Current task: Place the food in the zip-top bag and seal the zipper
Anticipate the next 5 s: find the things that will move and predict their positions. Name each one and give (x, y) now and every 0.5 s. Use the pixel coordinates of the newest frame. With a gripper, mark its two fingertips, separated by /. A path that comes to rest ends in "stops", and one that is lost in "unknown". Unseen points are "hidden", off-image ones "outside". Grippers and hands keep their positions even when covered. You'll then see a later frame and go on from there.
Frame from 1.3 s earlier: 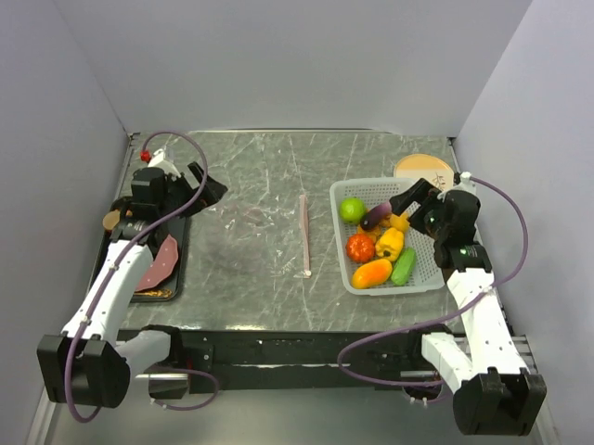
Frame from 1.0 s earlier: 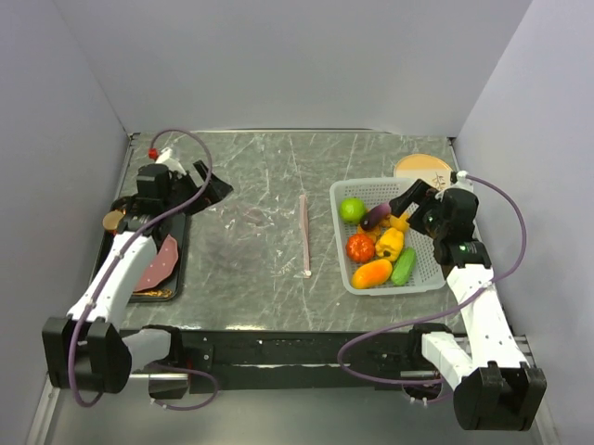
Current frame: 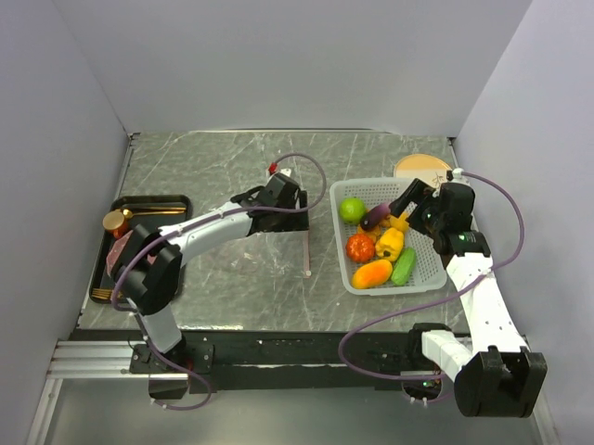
robot's left gripper: (282, 227)/(307, 226) (289, 233)/(309, 230) (295, 233)/(307, 231) (298, 236)/(305, 236) (299, 230)/(299, 230) (290, 222)/(290, 222) (288, 225)/(288, 225) (288, 223)/(288, 223) (265, 229)/(265, 229) (265, 225)/(265, 225) (276, 225)/(276, 225)
robot's right gripper: (392, 205)/(416, 220) (391, 206)/(416, 221) (391, 207)/(415, 222) (390, 208)/(414, 223) (383, 211)/(393, 216) (328, 224)/(328, 224) (297, 225)/(297, 225) (289, 228)/(289, 228) (291, 231)/(291, 231) (290, 228)/(295, 229) (331, 214)/(349, 218)

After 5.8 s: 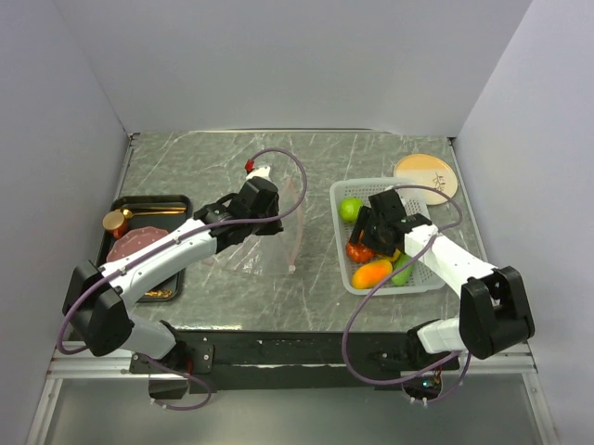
red-orange tomato: (360, 249) (356, 244) (358, 243) (362, 244) (365, 244) (363, 240) (365, 234) (358, 220) (326, 219) (304, 223) (296, 227)
robot's right gripper: (352, 242)/(374, 250) (350, 238)/(369, 248) (346, 235)/(364, 244) (372, 236)/(372, 236) (359, 244)/(381, 253) (355, 243)/(370, 249) (356, 230)/(372, 237) (347, 220)/(361, 225) (308, 222)/(321, 224) (288, 226)/(302, 227) (285, 228)/(299, 230)

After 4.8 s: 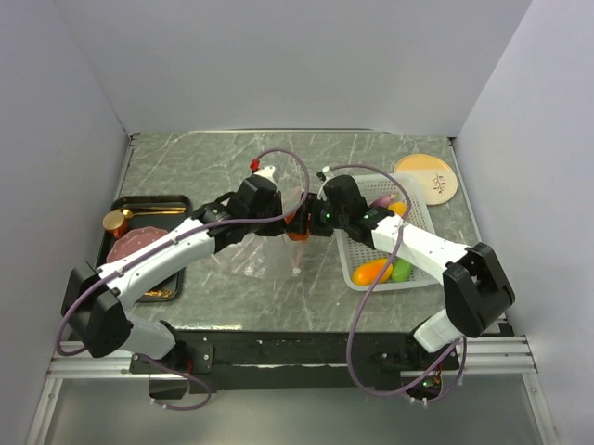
clear zip-top bag: (263, 235) (261, 234) (263, 224) (264, 225) (261, 224) (262, 222) stops
red-orange tomato: (298, 226) (294, 228) (268, 230) (253, 231) (248, 232) (250, 234) stops
purple eggplant: (378, 207) (378, 207) (378, 207) hidden hidden hidden hidden (373, 208) (346, 199) (310, 226) (304, 232)
robot's left gripper: (285, 225)/(285, 225) (285, 219)/(285, 219) (280, 208)/(280, 208) (276, 204)/(276, 204) (265, 202)/(265, 202) (274, 208)/(274, 208) (275, 210)/(275, 210) (275, 210)/(275, 210) (277, 212)/(277, 212) stops
robot's right gripper: (287, 229)/(301, 231) (282, 224)/(298, 225) (294, 214)/(314, 215) (318, 213)/(340, 217) (360, 216)/(383, 226) (361, 216)/(380, 226) (361, 216)/(373, 223) (359, 213)/(371, 219) (340, 215)/(350, 217) (315, 249)/(321, 246) (311, 255)/(317, 251)

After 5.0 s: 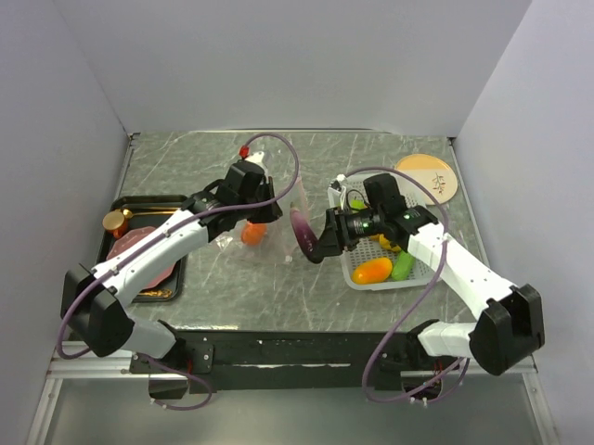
clear zip-top bag: (266, 223) (269, 227) (271, 226) (273, 217) (271, 207) (265, 215) (265, 219) stops
red-orange tomato: (253, 233) (258, 236) (260, 236) (263, 233) (260, 230) (247, 233) (244, 233) stops
purple eggplant: (303, 233) (301, 227) (295, 216) (281, 214) (268, 207) (260, 214) stops
robot's left gripper: (281, 213)/(281, 213) (283, 220)/(283, 220) (287, 221)/(287, 221) (287, 214)/(287, 214) (272, 192)/(272, 192) (274, 204)/(274, 204) (277, 208)/(277, 208) stops
robot's right gripper: (311, 254)/(317, 251) (302, 240)/(310, 239) (294, 228)/(303, 230) (290, 222)/(309, 224) (329, 201)/(352, 207) (347, 212)/(372, 223) (342, 208)/(366, 219) (340, 205)/(363, 216) (340, 205)/(360, 214) (342, 206)/(361, 215) (349, 204)/(368, 214)

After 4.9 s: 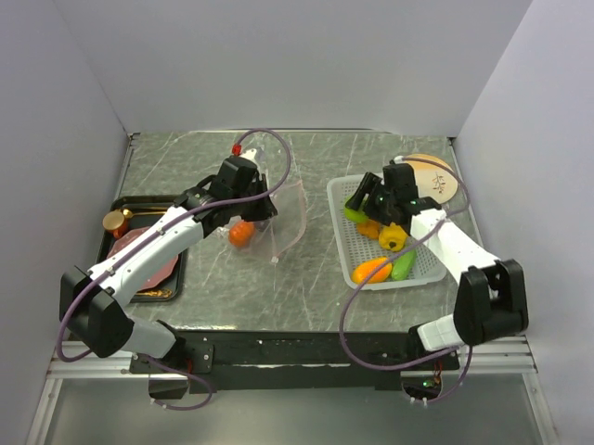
clear zip-top bag: (264, 220) (265, 220) (265, 220) (265, 223) (262, 225) (263, 224) (265, 216) (266, 214) (264, 198) (266, 191) (270, 203)
red-orange tomato: (241, 234) (241, 232) (243, 231) (240, 232) (244, 241) (252, 244) (259, 239) (255, 237) (251, 229) (248, 221) (246, 224)
purple eggplant: (258, 218) (259, 218) (260, 218) (258, 220) (257, 224) (261, 223) (264, 215) (262, 212) (262, 200) (263, 196) (267, 206)
green apple: (356, 209) (350, 208) (316, 216) (301, 219) (297, 215) (293, 213) (304, 202) (283, 218) (264, 214) (256, 216) (258, 227)
robot's left gripper: (276, 212)/(276, 212) (280, 211)/(280, 211) (282, 210)/(282, 210) (281, 217)/(281, 217) (281, 216)/(281, 216) (284, 211)/(284, 211) (277, 197)/(277, 197) (274, 193)/(274, 193) (264, 181)/(264, 181) (251, 179)/(251, 179) (270, 195)/(270, 195)
robot's right gripper: (348, 205)/(368, 215) (343, 205)/(361, 214) (310, 215)/(328, 220) (291, 217)/(310, 221) (291, 218)/(311, 222) (284, 212)/(304, 216) (294, 203)/(316, 207) (287, 205)/(311, 207) (310, 194)/(336, 200) (342, 205)/(368, 216) (360, 211)/(387, 224)

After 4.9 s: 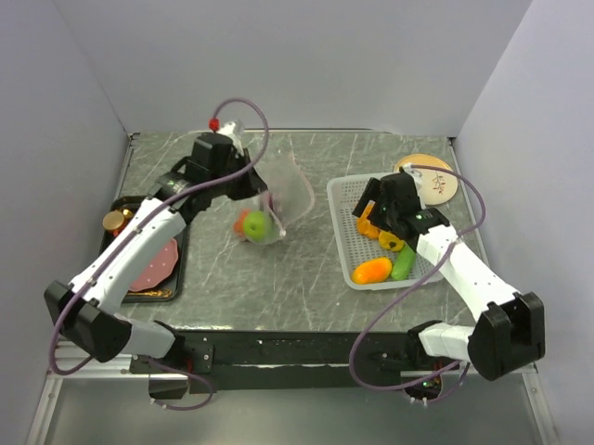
clear zip-top bag: (269, 201) (275, 211) (276, 216) stops
purple eggplant: (266, 204) (270, 213) stops
green apple: (257, 225) (263, 232) stops
yellow bell pepper: (393, 235) (393, 235) (392, 235) (392, 235) (391, 234) (389, 233) (385, 232) (382, 231) (381, 230) (382, 230) (378, 218)
knobbly orange food piece: (376, 221) (376, 221) (375, 221) (374, 221) (374, 220) (371, 220) (366, 221) (363, 221) stops
robot's left gripper: (266, 186)/(266, 186) (281, 203)/(281, 203) stops
robot's right gripper: (357, 209)/(384, 222) (379, 220)/(406, 236) (385, 222)/(410, 239) (383, 221)/(409, 236) (382, 224)/(406, 238) (381, 227)/(401, 238) (379, 227)/(398, 237) (371, 230)/(394, 242) (374, 225)/(394, 236) (373, 226)/(392, 236) (375, 214)/(394, 224)

